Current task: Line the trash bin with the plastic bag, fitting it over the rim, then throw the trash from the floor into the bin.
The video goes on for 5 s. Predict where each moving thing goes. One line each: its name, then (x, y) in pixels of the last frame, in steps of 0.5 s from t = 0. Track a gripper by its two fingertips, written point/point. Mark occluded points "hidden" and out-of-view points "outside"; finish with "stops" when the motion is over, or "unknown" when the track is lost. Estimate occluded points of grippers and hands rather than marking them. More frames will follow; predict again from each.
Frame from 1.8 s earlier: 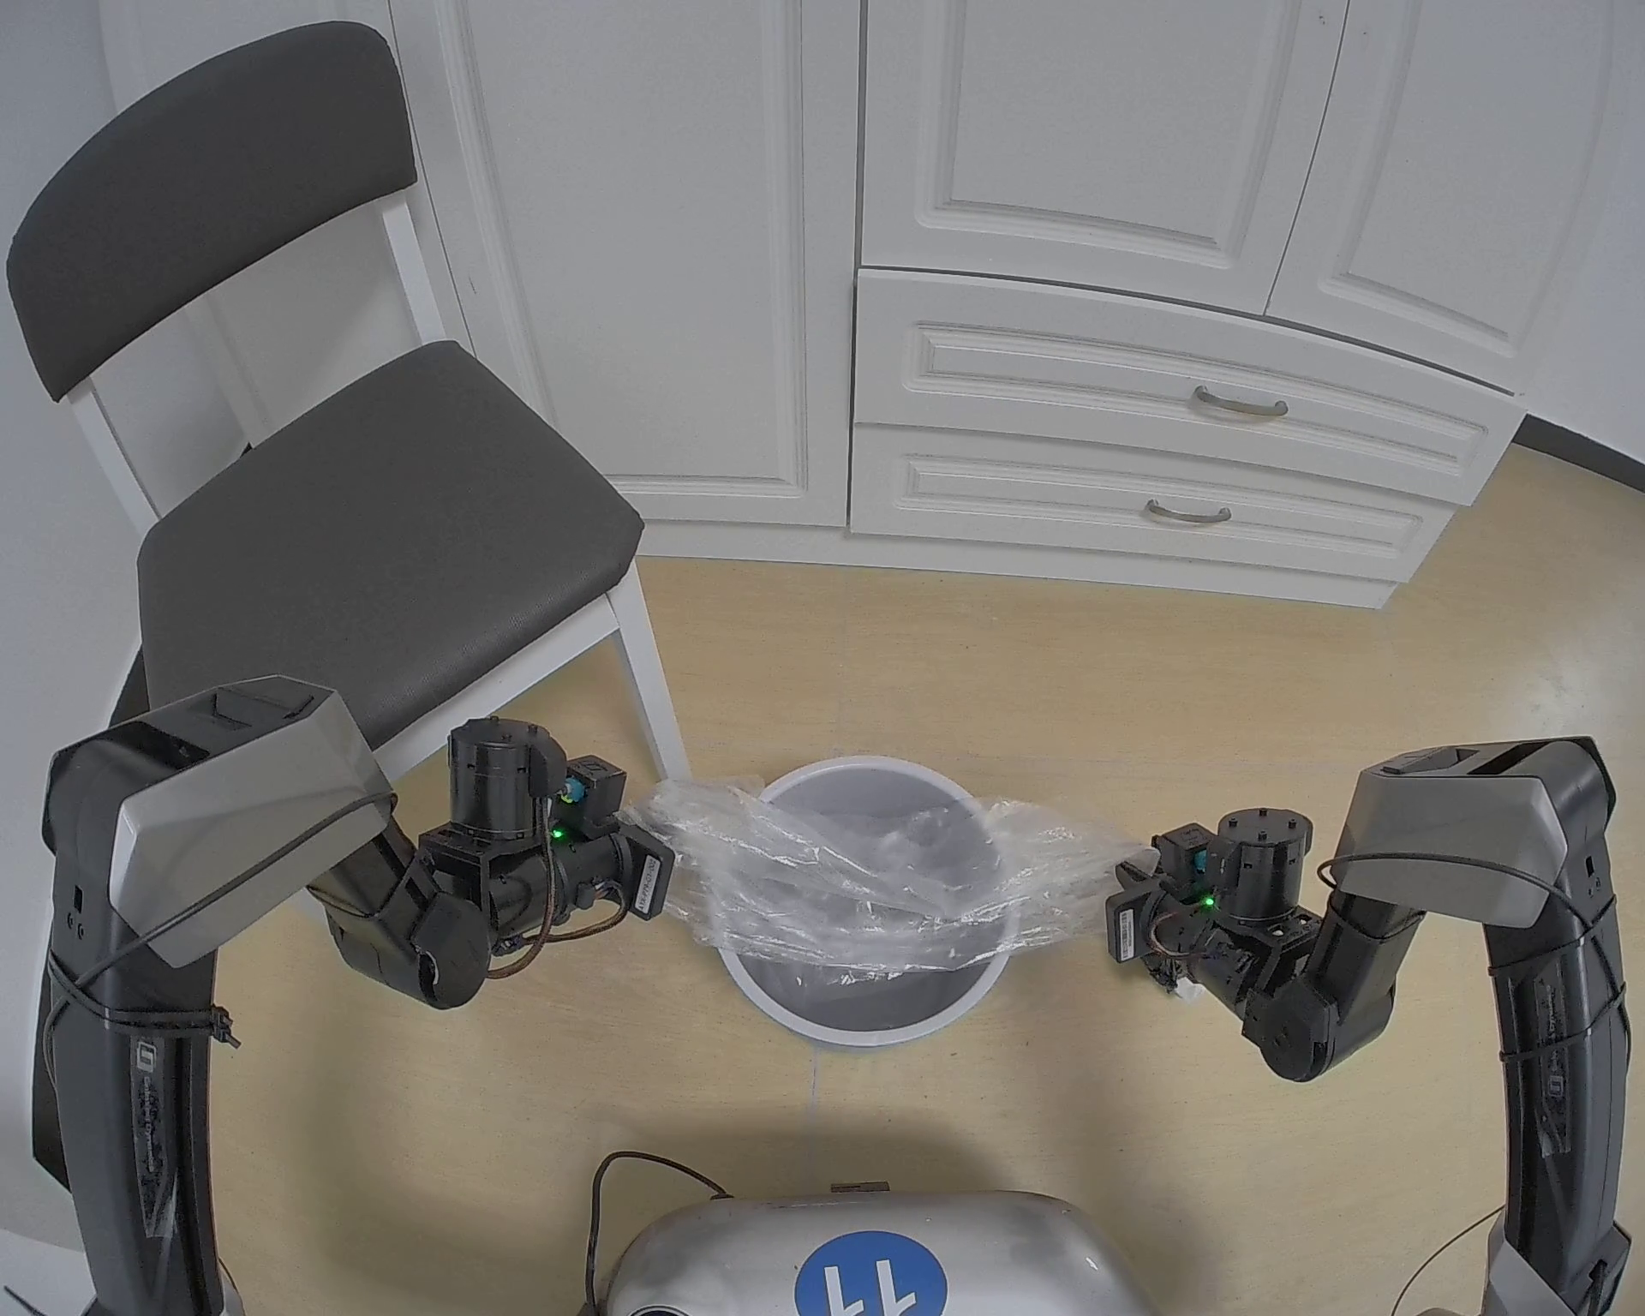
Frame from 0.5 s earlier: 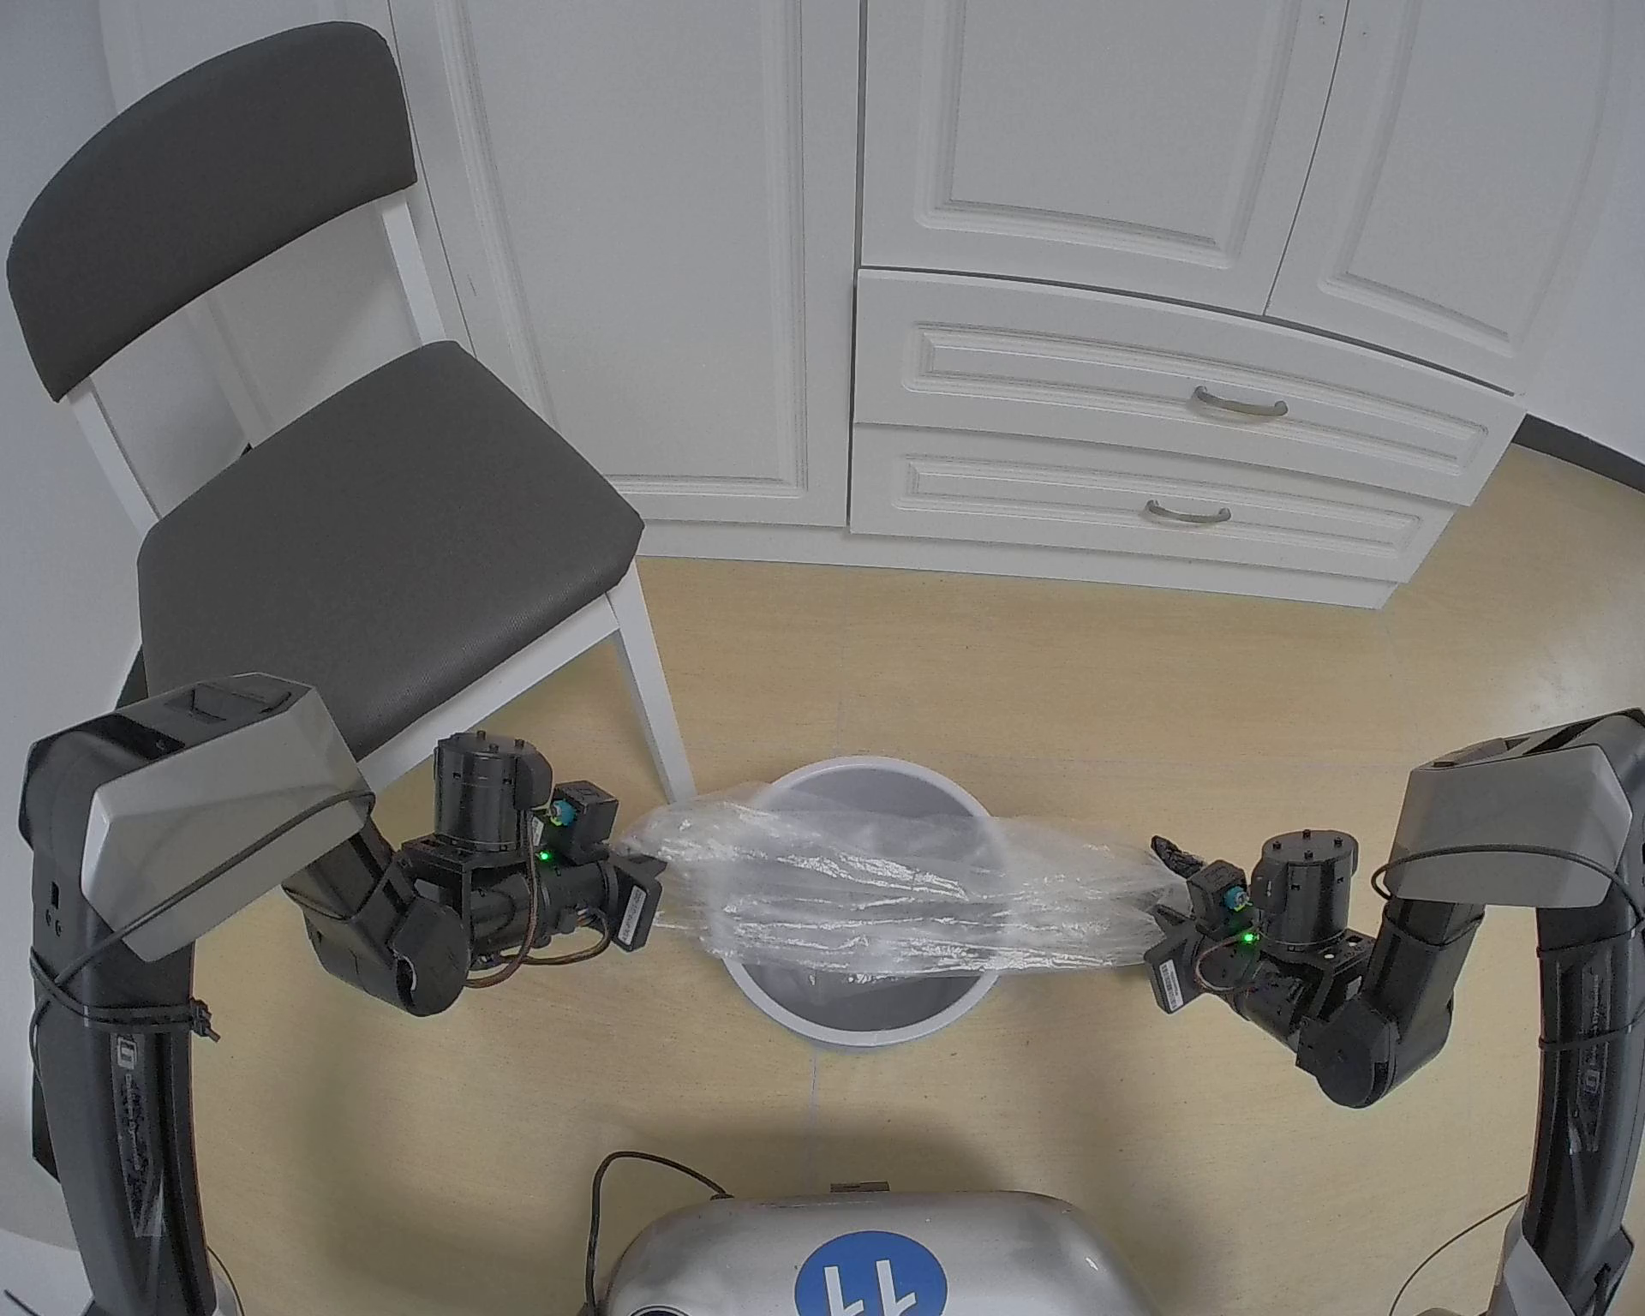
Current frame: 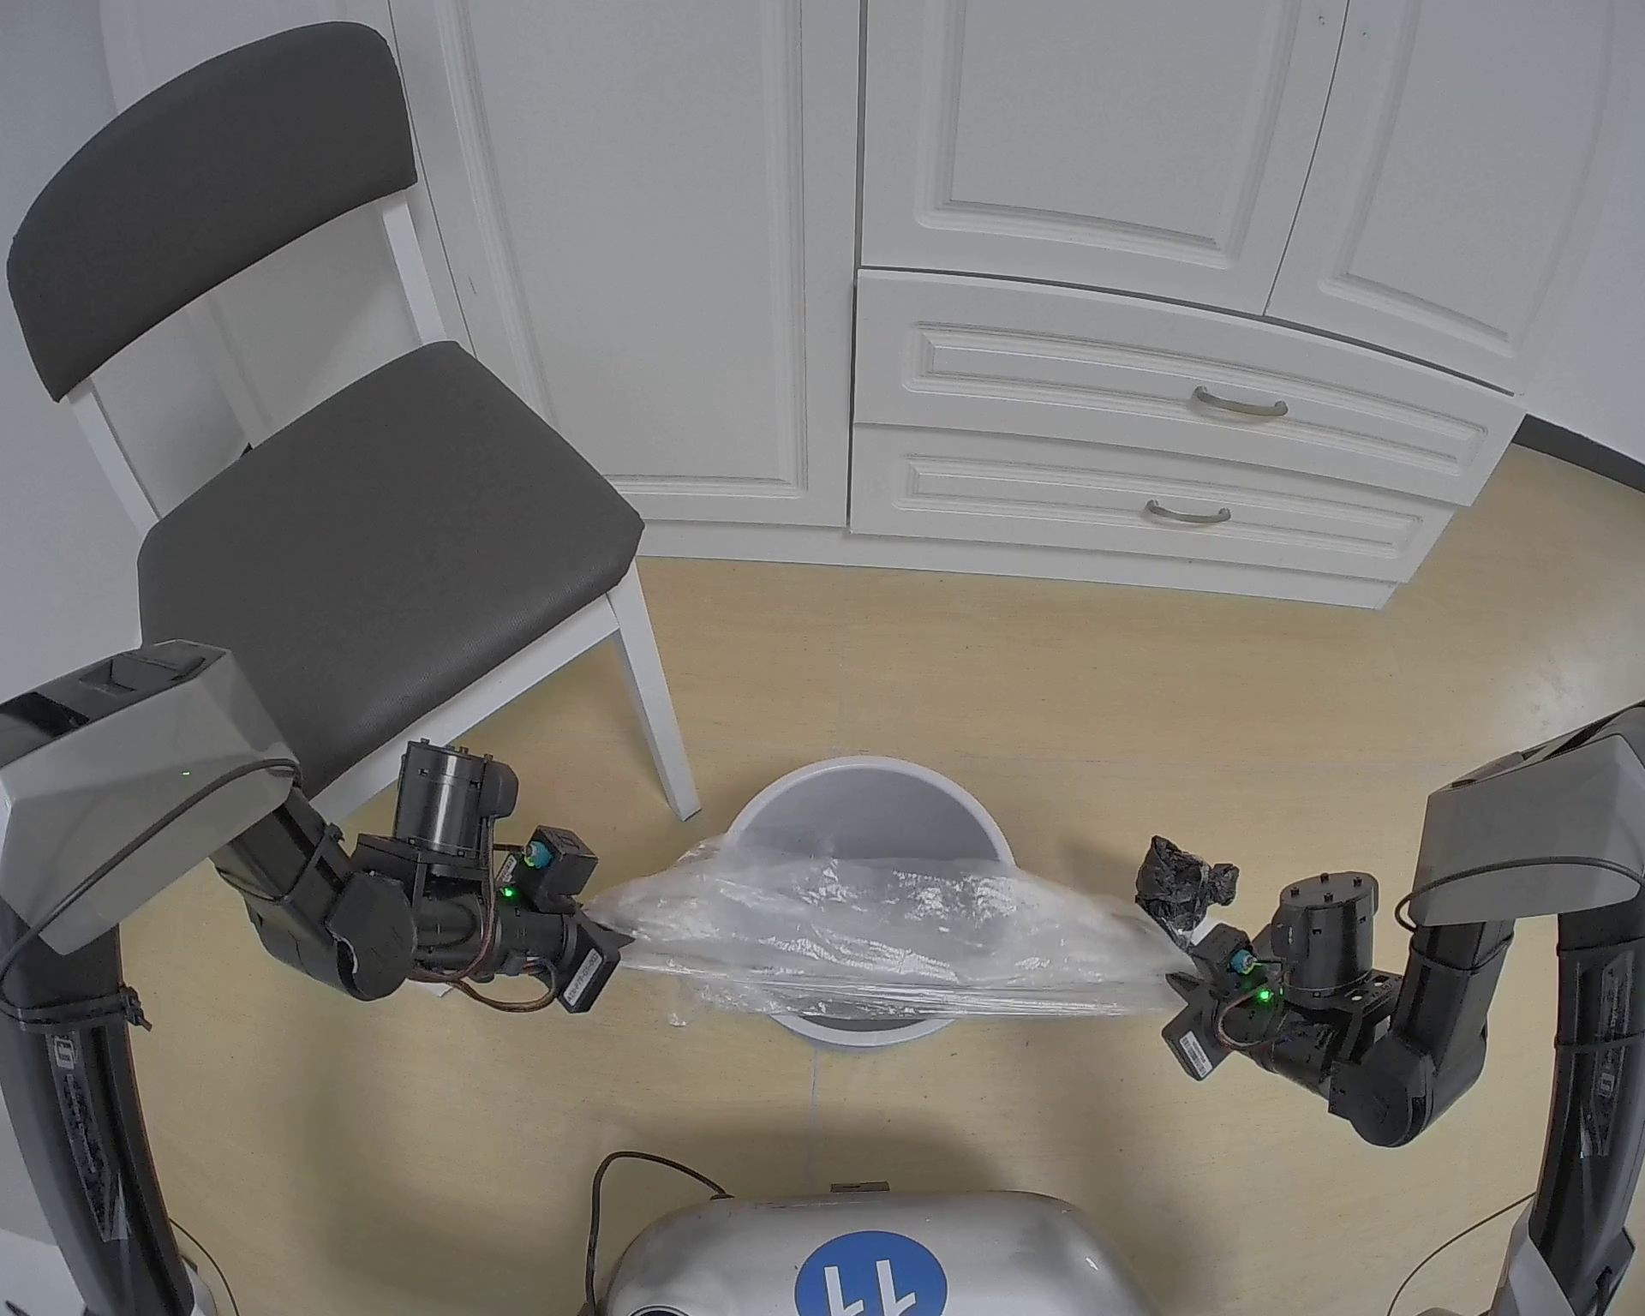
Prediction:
clear plastic bag: (879, 938) (882, 972) (879, 979) (879, 969) stops
robot's left gripper: (628, 926)/(633, 930) (637, 957)/(641, 962) (661, 978)/(665, 983) (683, 919)/(688, 923) (676, 915)/(681, 918) (674, 911)/(679, 914) (675, 910)/(680, 914) (675, 912)/(680, 915) (674, 909)/(679, 913) (673, 907)/(678, 910) (631, 889)/(711, 942)
robot's right gripper: (1176, 975)/(1181, 971) (1164, 1027)/(1168, 1022) (1146, 1038)/(1150, 1033) (1139, 981)/(1144, 977) (1122, 980)/(1152, 958) (1093, 1011)/(1172, 935) (1130, 989)/(1199, 911) (1126, 960)/(1205, 877) (979, 942)/(1101, 865) (886, 971)/(1024, 907) (856, 1023)/(991, 957)

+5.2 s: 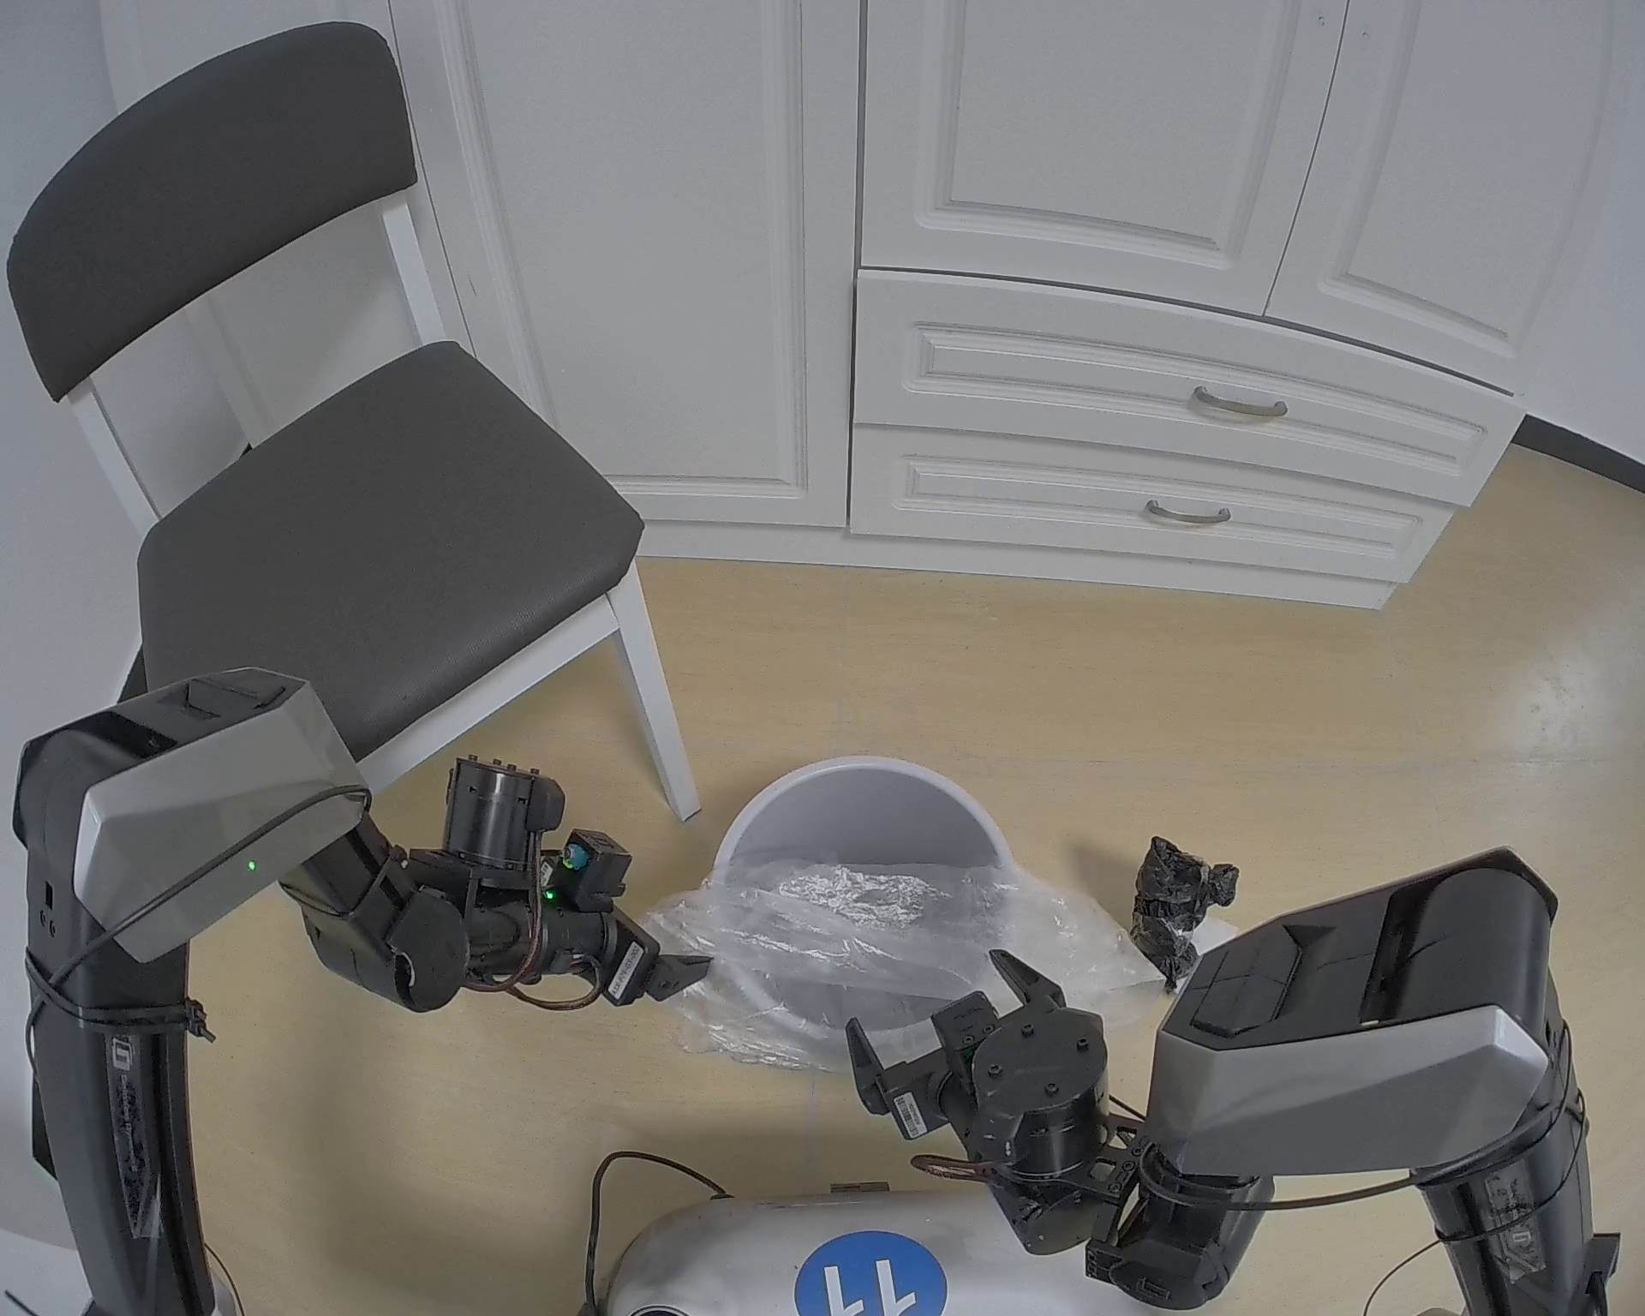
clear plastic bag: (884, 961) (885, 958) (886, 926) (890, 916) (892, 915) (890, 915) stops
robot's left gripper: (622, 889)/(708, 961) (616, 897)/(699, 971) (626, 920)/(704, 999) (631, 923)/(707, 1004) (647, 865)/(730, 960) (682, 816)/(779, 904) (708, 812)/(809, 893) (711, 817)/(808, 882) (750, 838)/(755, 842) stops
robot's right gripper: (859, 1022)/(993, 957) (869, 979)/(999, 928) (868, 822)/(1004, 807) (854, 769)/(989, 773) (816, 835)/(960, 825) (840, 794)/(986, 788) (908, 765)/(1057, 749) (921, 805)/(1067, 779) (917, 906)/(1045, 837) (945, 906)/(1028, 791) (928, 892)/(1002, 782)

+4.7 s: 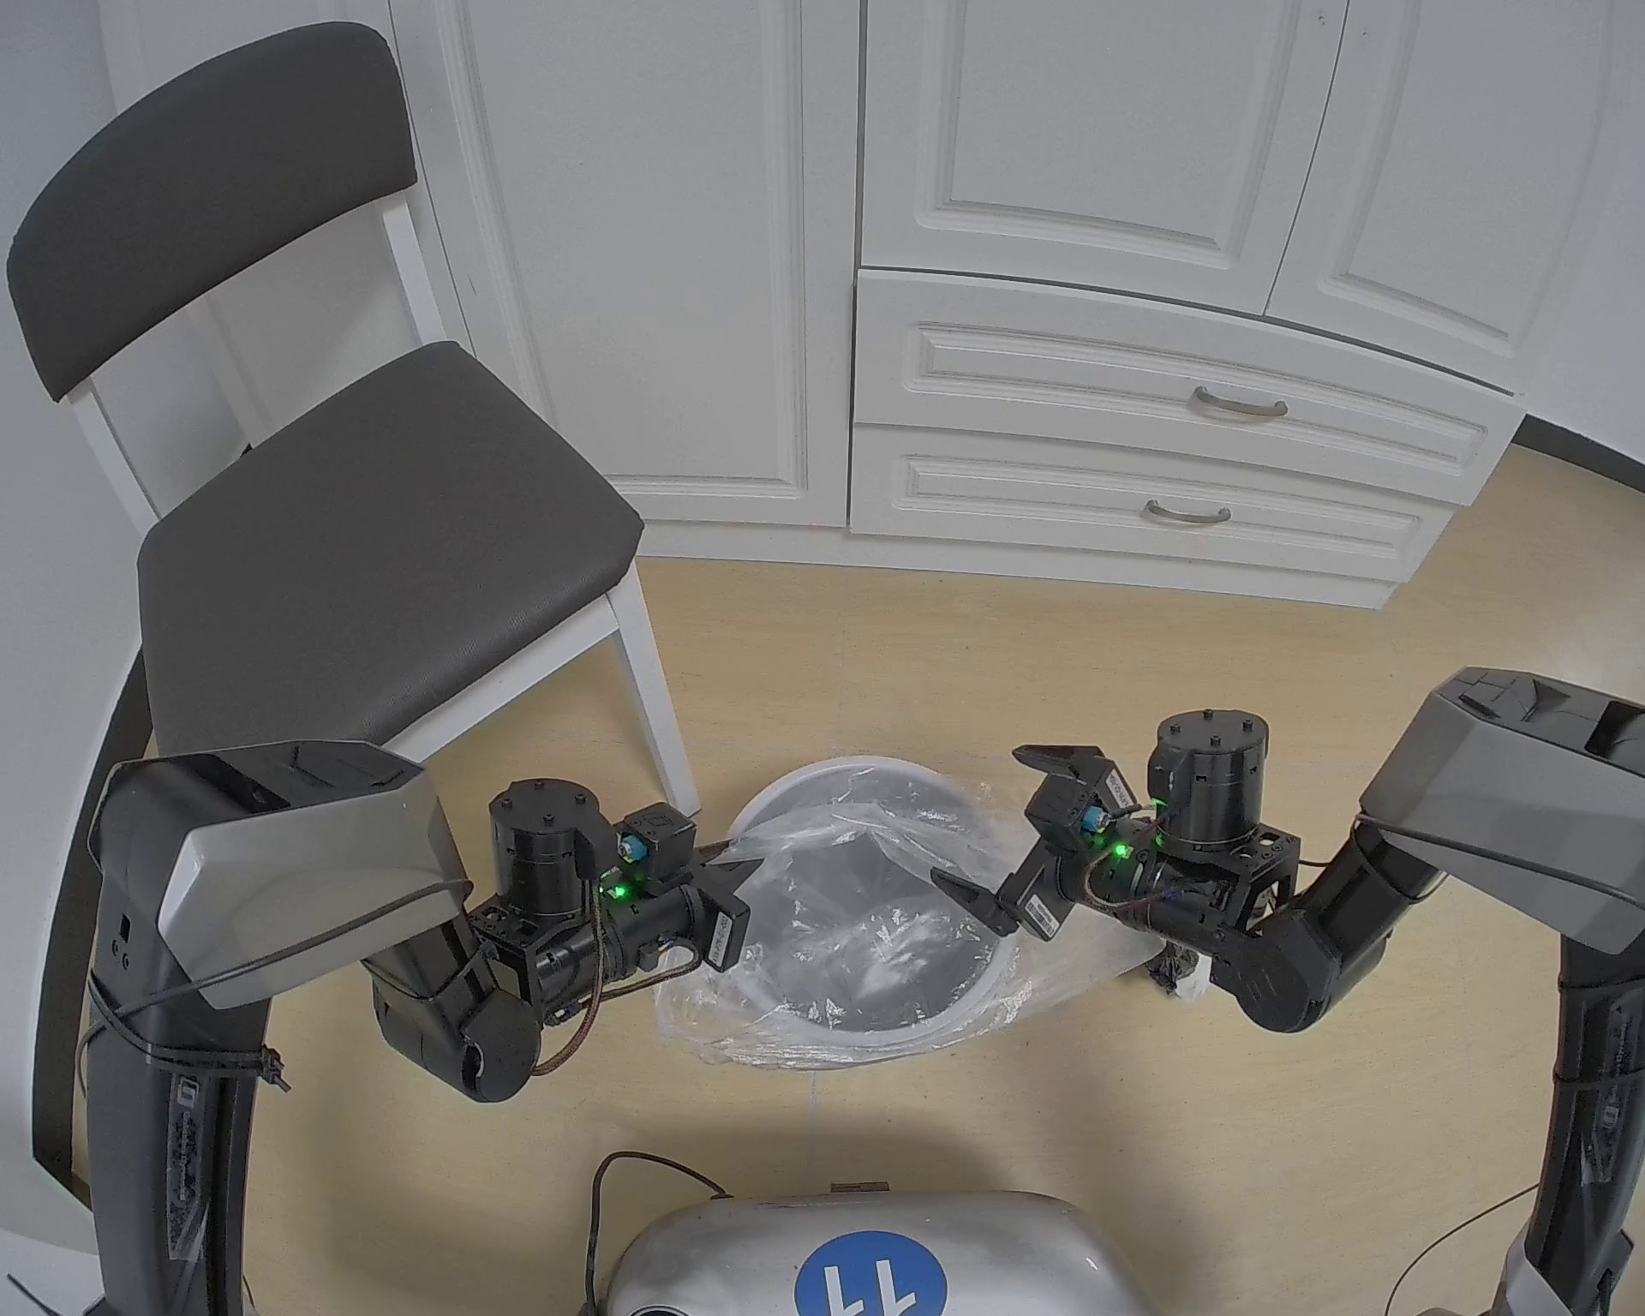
clear plastic bag: (887, 925) (885, 927) (872, 905) (863, 888) (856, 874) (858, 872) (869, 880) (859, 888) (856, 887) (858, 894) (863, 899)
robot's left gripper: (755, 844)/(760, 848) (756, 845)/(762, 849) (734, 808)/(740, 812) (717, 764)/(723, 767) (719, 749)/(725, 751) (718, 753)/(724, 756) (719, 779)/(725, 782) (702, 843)/(707, 845) (696, 816)/(719, 822) (647, 803)/(744, 849) (627, 815)/(710, 904)
robot's right gripper: (940, 872)/(1018, 759) (938, 871)/(983, 805) (955, 775)/(961, 770) (926, 719)/(932, 716) (912, 671)/(919, 669) (867, 723)/(975, 684) (957, 750)/(1078, 733) (968, 788)/(1090, 776) (917, 851)/(1035, 833) (927, 823)/(1043, 814) (964, 804)/(1078, 799)

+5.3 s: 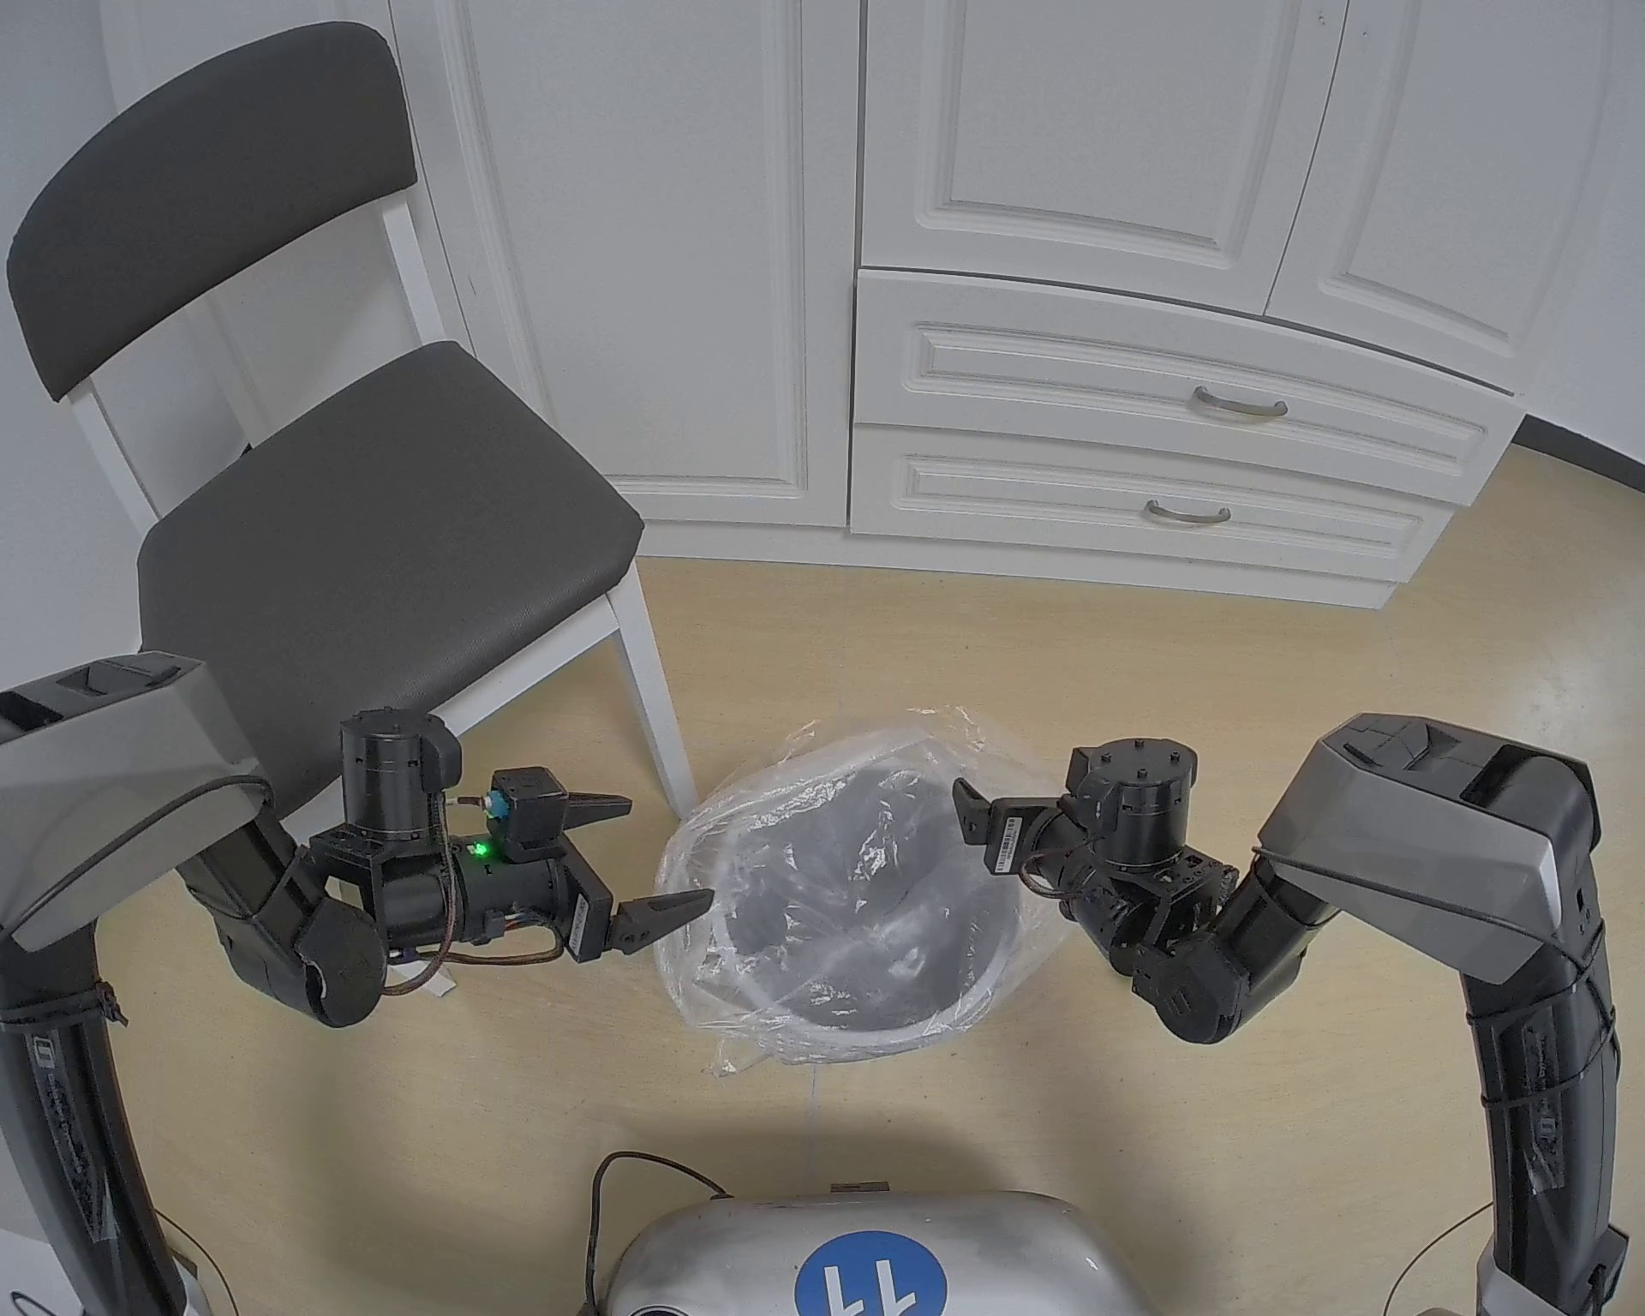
clear plastic bag: (866, 889) (866, 885) (867, 879) (870, 881) (871, 889) (871, 907) (872, 913) (873, 914) (877, 915) (901, 904) (915, 898)
round light gray trash bin: (866, 900) (866, 900) (866, 900) (866, 900) (868, 904) (874, 915) (874, 915) (874, 915) (874, 915) (900, 904) (915, 900)
robot's left gripper: (629, 806)/(709, 894) (641, 777)/(752, 837) (622, 737)/(736, 771) (647, 725)/(759, 747) (656, 749)/(763, 764) (628, 769)/(734, 783) (638, 771)/(749, 795) (595, 792)/(703, 837) (589, 818)/(691, 878) (587, 824)/(688, 884) (602, 837)/(701, 895)
robot's right gripper: (964, 784)/(1077, 784) (975, 769)/(1085, 773) (988, 745)/(1094, 757) (988, 742)/(1089, 760) (990, 748)/(1087, 769) (990, 756)/(1087, 777) (984, 754)/(1090, 767) (915, 860)/(1034, 843) (873, 962)/(993, 930) (848, 1114)/(962, 1050) (838, 1072)/(959, 1009)

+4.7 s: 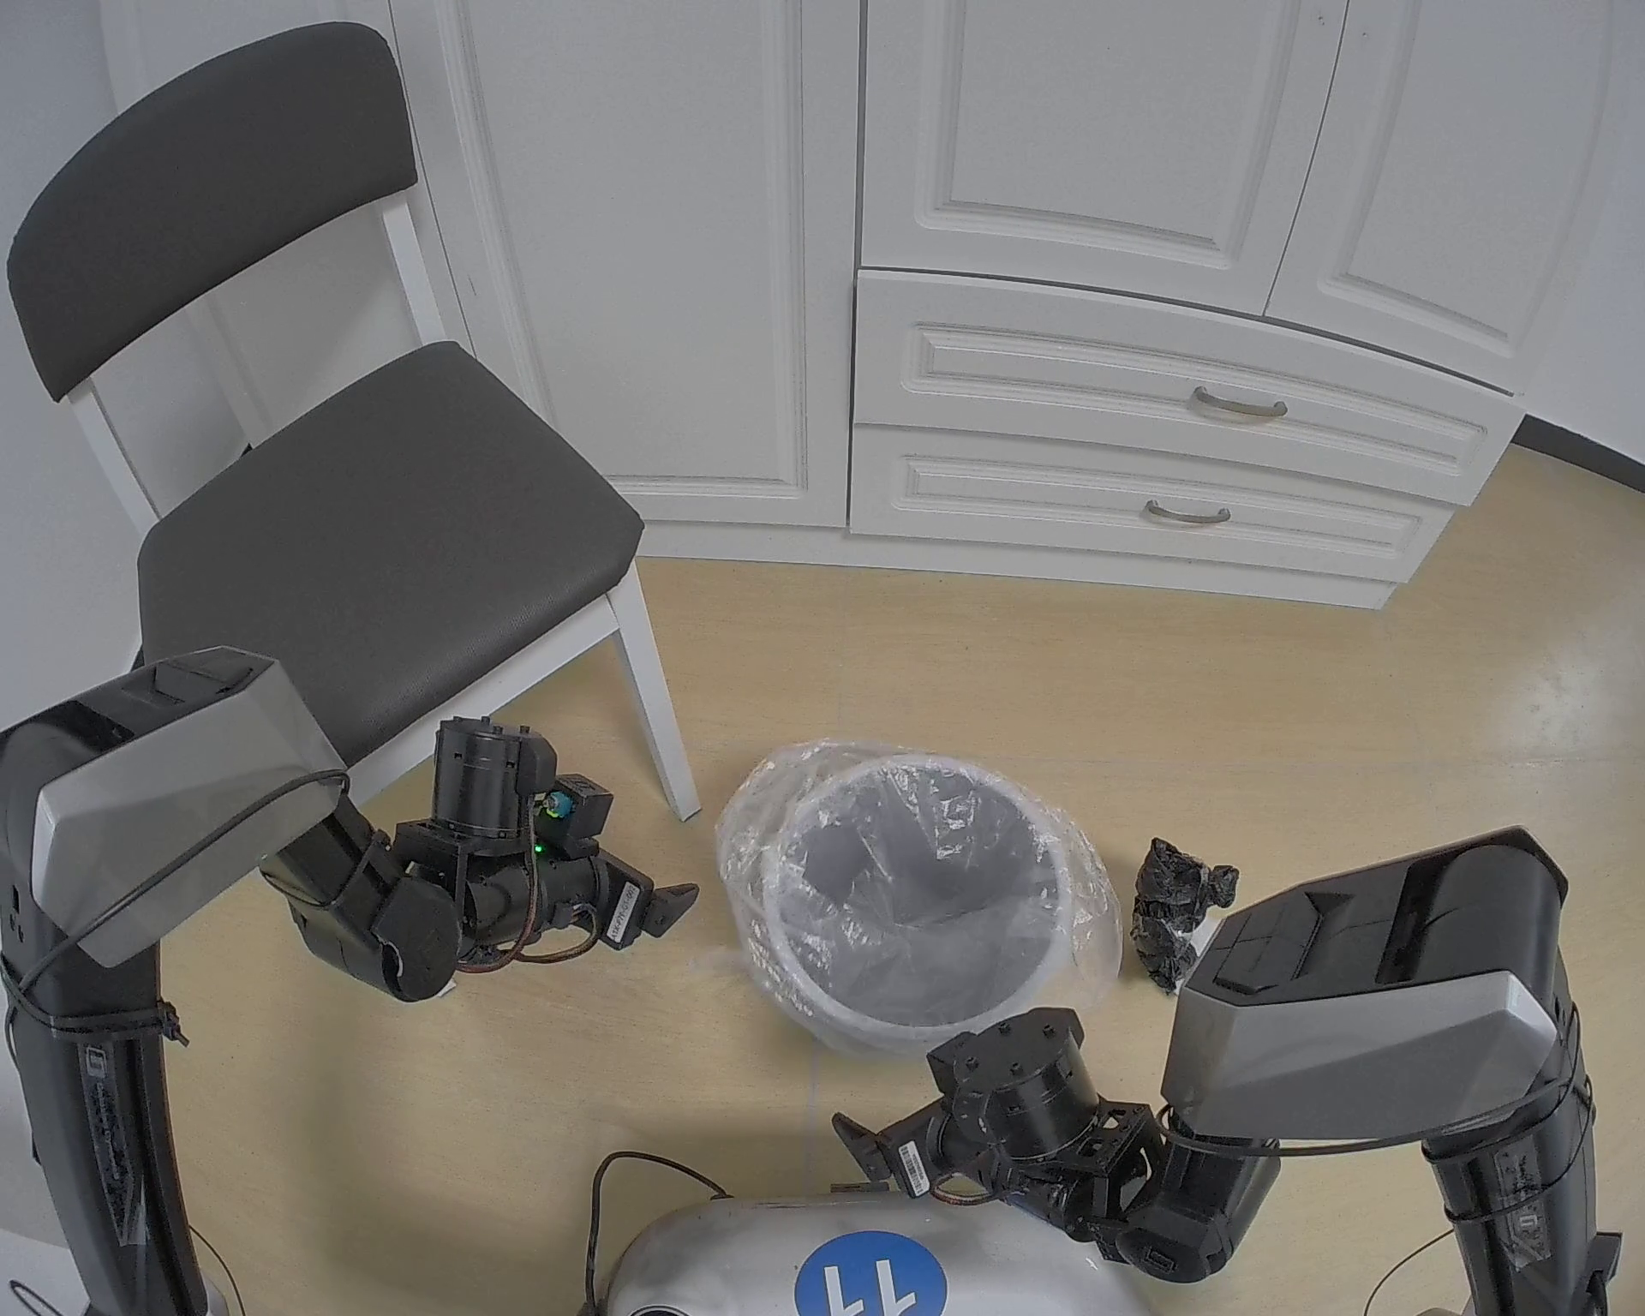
robot's left gripper: (590, 827)/(691, 888) (598, 826)/(697, 883) (637, 779)/(744, 828) (638, 788)/(741, 820) (640, 830)/(739, 859) (645, 862)/(741, 889) (598, 837)/(691, 877) (623, 751)/(724, 784) (680, 735)/(780, 780) (658, 768)/(758, 813) (659, 796)/(754, 838)
robot's right gripper: (843, 1117)/(958, 1051) (836, 1048)/(959, 987) (917, 909)/(1042, 871) (1000, 841)/(1115, 819) (1047, 803)/(1155, 792) (1050, 814)/(1156, 804) (1046, 813)/(1155, 801) (1035, 815)/(1145, 802) (1032, 812)/(1145, 801) (1025, 814)/(1139, 802) (1023, 826)/(1135, 813)

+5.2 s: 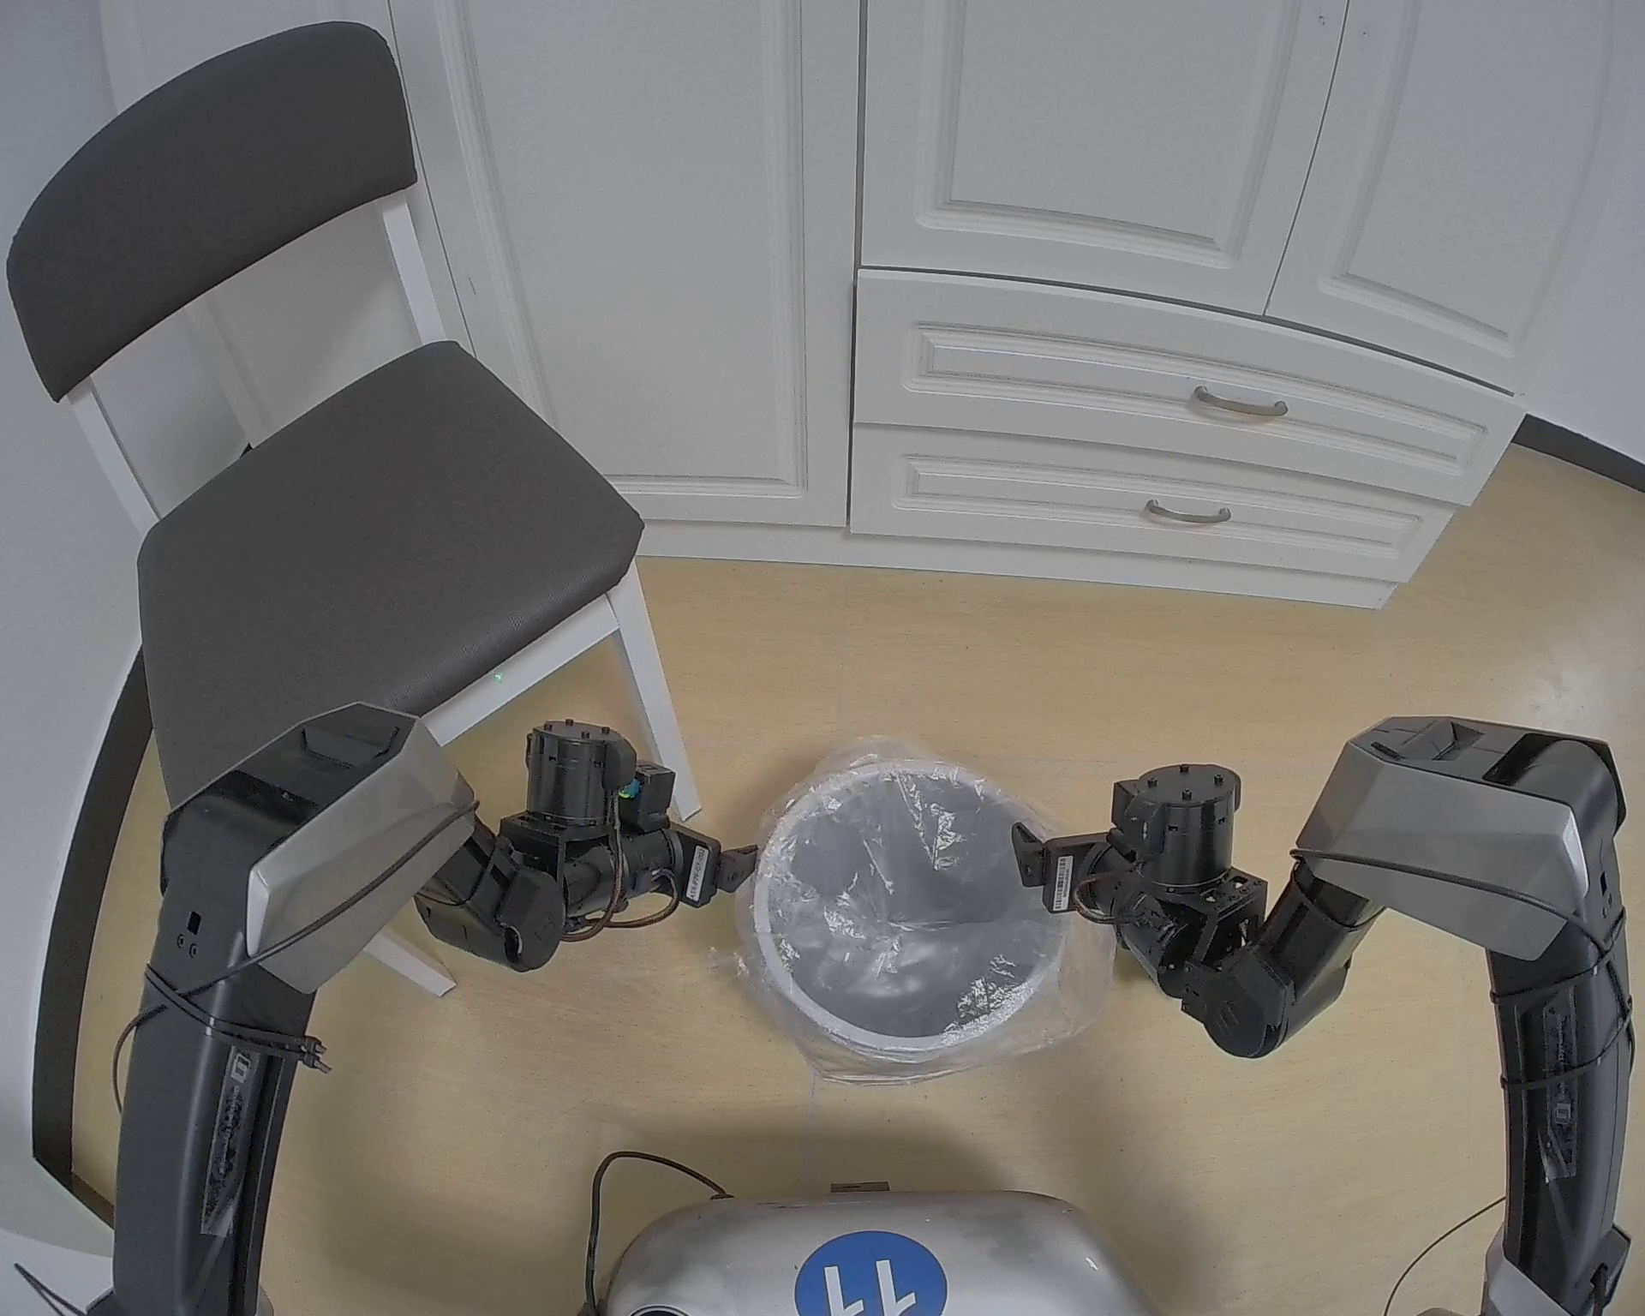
clear plastic bag: (920, 913) (920, 913) (920, 913) (920, 913) (918, 914) (891, 929) (801, 974) (780, 987) stops
round light gray trash bin: (910, 907) (910, 907) (910, 907) (909, 907) (906, 907) (874, 915) (792, 946) (774, 958) stops
robot's left gripper: (665, 810)/(759, 848) (663, 809)/(757, 840) (659, 778)/(761, 815) (717, 850)/(829, 892) (718, 874)/(827, 920) (649, 840)/(750, 898) (650, 781)/(755, 823) (658, 800)/(764, 849) (677, 877)/(769, 965) (683, 843)/(768, 937) (635, 855)/(710, 948)

